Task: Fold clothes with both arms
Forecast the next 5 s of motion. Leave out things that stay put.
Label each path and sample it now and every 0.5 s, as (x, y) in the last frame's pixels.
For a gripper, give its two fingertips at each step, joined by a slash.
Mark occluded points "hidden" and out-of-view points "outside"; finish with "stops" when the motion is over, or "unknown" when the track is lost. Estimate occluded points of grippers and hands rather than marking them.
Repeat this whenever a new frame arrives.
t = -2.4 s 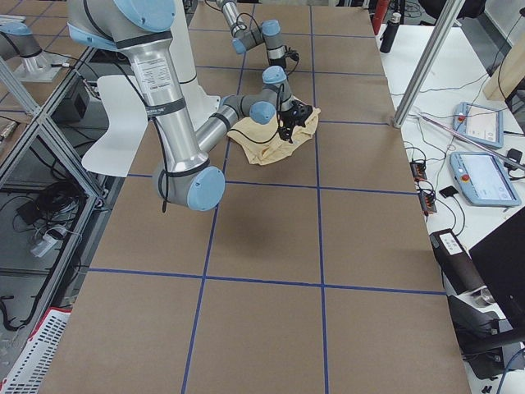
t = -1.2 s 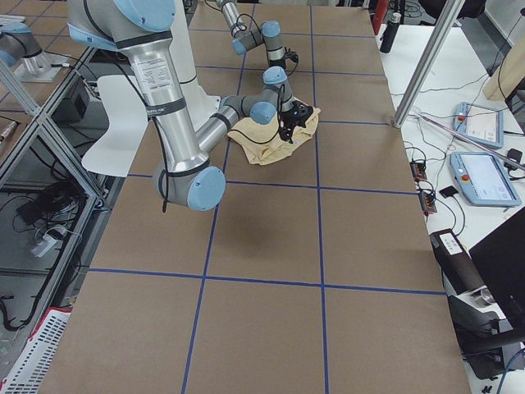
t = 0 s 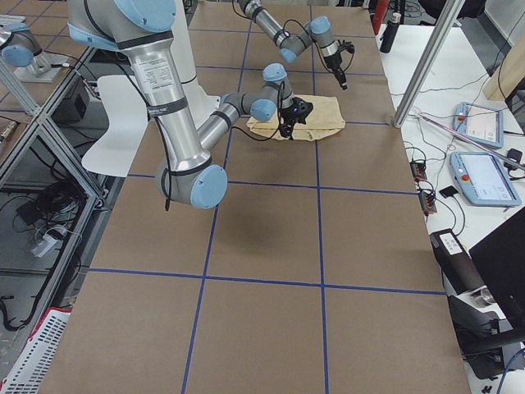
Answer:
robot's left gripper: (344, 87)/(345, 89) (334, 69)/(335, 72) (332, 61)/(333, 64) (331, 61)/(332, 64) (331, 62)/(332, 64) (331, 61)/(332, 64) (331, 61)/(332, 64) (331, 61)/(332, 63) (331, 61)/(332, 63) (315, 67)/(318, 68) (284, 80)/(288, 80)
robot's right gripper: (304, 125)/(292, 139) (291, 116)/(281, 131) (273, 114)/(265, 128) (266, 116)/(256, 129) (265, 117)/(254, 130) (263, 119)/(251, 130) (261, 121)/(250, 132) (258, 126)/(254, 129) (257, 126)/(257, 126) (255, 125)/(254, 125) (252, 123)/(252, 124)

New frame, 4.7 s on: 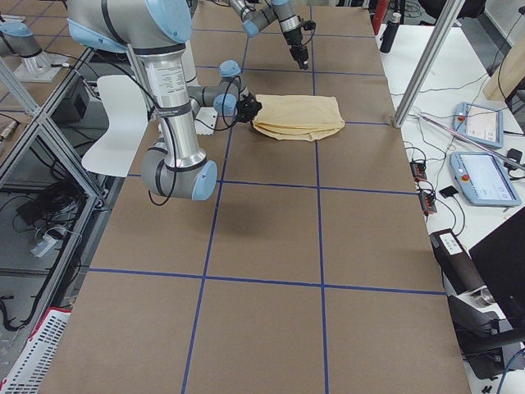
robot's left gripper: (300, 71)/(304, 71) (274, 85)/(278, 86) (259, 92)/(264, 93) (255, 95)/(259, 97) (253, 98)/(257, 99) (255, 99)/(255, 99) (252, 89)/(252, 89) (256, 75)/(257, 75) (284, 71)/(284, 71) (306, 78)/(306, 78) (319, 86)/(319, 86)
robot's right gripper: (253, 124)/(253, 125) (252, 124)/(252, 125) (252, 125)/(251, 125) (252, 124)/(251, 125) (252, 124)/(251, 125) (252, 124)/(251, 124) (250, 120)/(250, 120) (257, 110)/(257, 110) (288, 111)/(287, 111) (310, 116)/(309, 116) (327, 122)/(326, 122)

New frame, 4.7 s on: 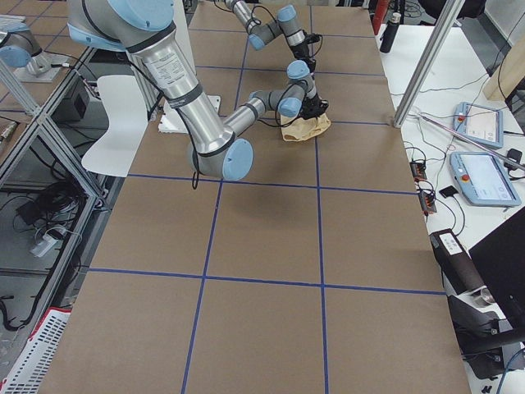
robot's left gripper: (312, 81)/(312, 81) (324, 89)/(324, 89) (333, 79)/(339, 79) (337, 60)/(343, 63) (336, 30)/(333, 37) (329, 1)/(323, 7) outside outside outside outside outside
robot's right gripper: (318, 119)/(318, 119) (332, 124)/(330, 124) (363, 120)/(346, 127) (377, 146)/(360, 158) (377, 190)/(372, 211) (354, 217)/(360, 244) (341, 223)/(346, 251) (331, 234)/(336, 262) (327, 229)/(332, 257) (326, 225)/(331, 253) (316, 225)/(321, 252)

